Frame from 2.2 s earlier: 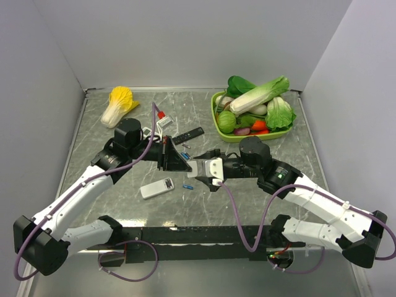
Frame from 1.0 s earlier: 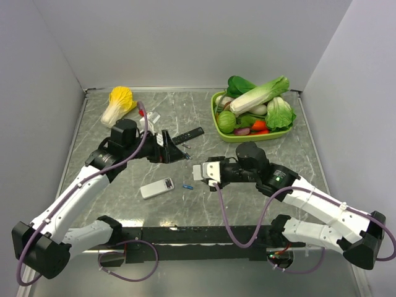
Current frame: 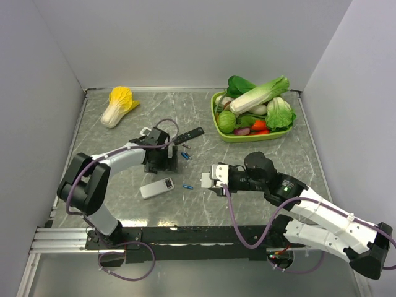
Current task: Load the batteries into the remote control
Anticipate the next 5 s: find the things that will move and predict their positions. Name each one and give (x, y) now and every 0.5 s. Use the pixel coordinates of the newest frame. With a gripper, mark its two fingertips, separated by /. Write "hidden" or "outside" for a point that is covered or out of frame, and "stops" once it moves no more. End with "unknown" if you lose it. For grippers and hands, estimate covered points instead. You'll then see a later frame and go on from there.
white battery cover: (207, 180) (203, 182) (199, 184) (181, 191) hidden hidden hidden hidden hidden hidden hidden
robot's left gripper: (157, 173)/(176, 172) (173, 185)/(189, 187) (167, 176)/(185, 176) (137, 178)/(154, 170) (142, 177)/(156, 169) (147, 178)/(158, 171) (148, 180)/(159, 173) stops
robot's right gripper: (208, 187)/(209, 173) (206, 188)/(206, 175) (201, 191)/(201, 178) (181, 197)/(185, 187) (176, 196)/(183, 189) (171, 196)/(178, 188) (170, 197)/(177, 189) (172, 200)/(179, 192) stops

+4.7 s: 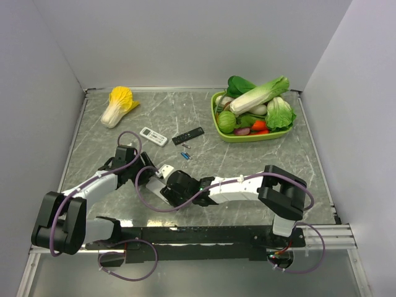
robot's right gripper: (171, 202)/(178, 194) (171, 203)/(177, 194) (170, 203)/(178, 194) (170, 204)/(178, 194) (170, 202)/(181, 190) (179, 209)/(188, 194) (173, 208)/(183, 193) (174, 206)/(183, 193) (176, 204)/(182, 195) (174, 204)/(181, 195) (170, 201)/(176, 192)

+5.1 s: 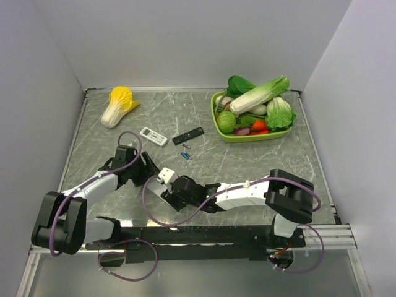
robot's left gripper: (149, 181)/(161, 173) (149, 181)/(161, 173) (149, 181)/(161, 173) (149, 181)/(161, 173) (149, 181)/(161, 174) (149, 182)/(161, 174) (142, 184)/(159, 174) (135, 182)/(153, 172) (136, 185)/(156, 178) (139, 182)/(158, 175) (141, 182)/(160, 176)
robot's right gripper: (169, 201)/(175, 192) (170, 202)/(176, 193) (170, 202)/(177, 193) (168, 203)/(175, 193) (169, 203)/(176, 193) (165, 201)/(176, 186) (179, 183)/(195, 175) (186, 200)/(200, 197) (180, 206)/(191, 207) (174, 204)/(182, 206) (177, 205)/(182, 207)

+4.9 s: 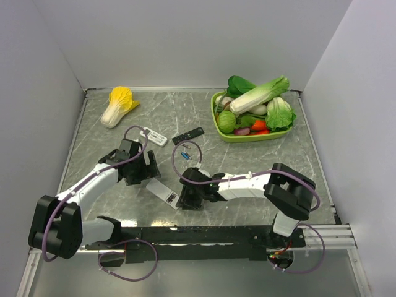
robot's left gripper: (141, 182)/(159, 176) (142, 183)/(161, 177) (144, 184)/(162, 178) (146, 186)/(163, 181) (149, 190)/(164, 185) (150, 192)/(165, 186) (147, 186)/(162, 180) (155, 190)/(162, 187) (162, 192)/(166, 190) stops
robot's right gripper: (177, 205)/(183, 207) (175, 203)/(180, 205) (175, 200)/(179, 202) (175, 197)/(179, 199) (178, 194)/(182, 195) (179, 191)/(184, 191) (177, 189)/(182, 189) (177, 189)/(181, 188) stops

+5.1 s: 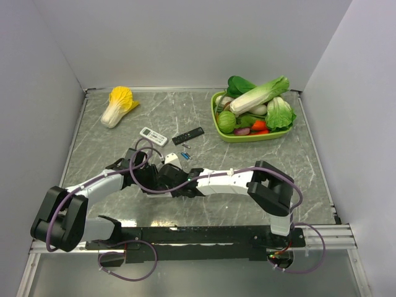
robot's left gripper: (164, 192)/(168, 190) (165, 192)/(168, 190) (163, 192)/(167, 190) (156, 190)/(162, 186) (147, 190)/(157, 184) (143, 192)/(155, 185) (144, 191)/(156, 185) (147, 191)/(157, 186) (147, 191)/(156, 187) stops
robot's right gripper: (173, 190)/(177, 188) (172, 189)/(174, 188) (170, 189)/(172, 189) (170, 187)/(171, 186) (177, 186)/(183, 184) (177, 191)/(185, 189) (176, 193)/(185, 191) (177, 194)/(184, 192) (175, 194)/(182, 192) (176, 193)/(183, 191) (177, 190)/(186, 189)

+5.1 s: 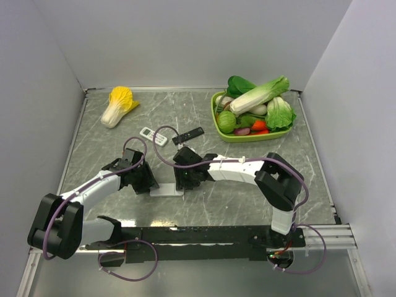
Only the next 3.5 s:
robot's left gripper: (150, 191)/(158, 186) (150, 191)/(158, 186) (150, 191)/(159, 187) (151, 191)/(159, 187) (148, 189)/(159, 183) (129, 162)/(147, 151) (87, 155)/(103, 139) (63, 176)/(77, 157)
robot's right gripper: (177, 189)/(186, 188) (179, 188)/(185, 188) (181, 189)/(184, 188) (180, 189)/(182, 189) (176, 191)/(181, 190) (202, 151)/(223, 150) (276, 144)/(298, 152) (284, 150)/(308, 157)

